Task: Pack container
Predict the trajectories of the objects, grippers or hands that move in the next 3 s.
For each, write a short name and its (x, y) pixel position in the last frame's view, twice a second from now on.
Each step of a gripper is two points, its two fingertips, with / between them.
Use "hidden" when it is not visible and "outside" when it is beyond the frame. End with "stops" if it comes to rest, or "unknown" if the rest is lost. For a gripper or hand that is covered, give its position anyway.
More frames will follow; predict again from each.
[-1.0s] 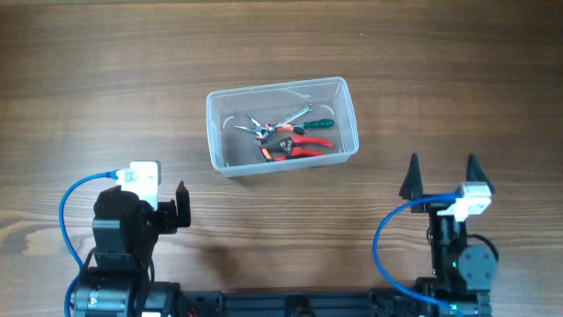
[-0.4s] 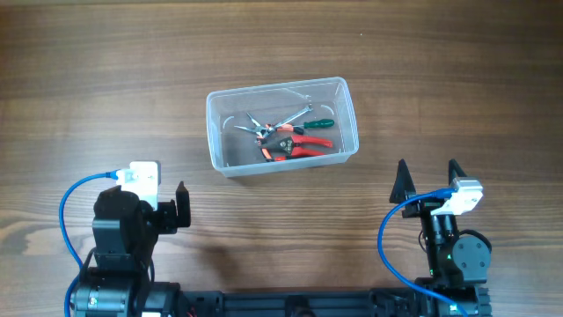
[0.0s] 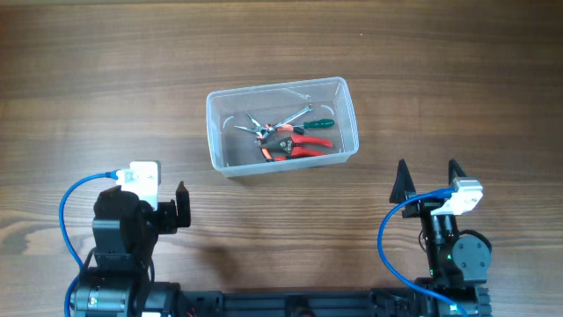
robot's left gripper: (130, 184)/(181, 184) (128, 192)/(179, 188) (147, 166)/(190, 164) (152, 170)/(194, 168) stops

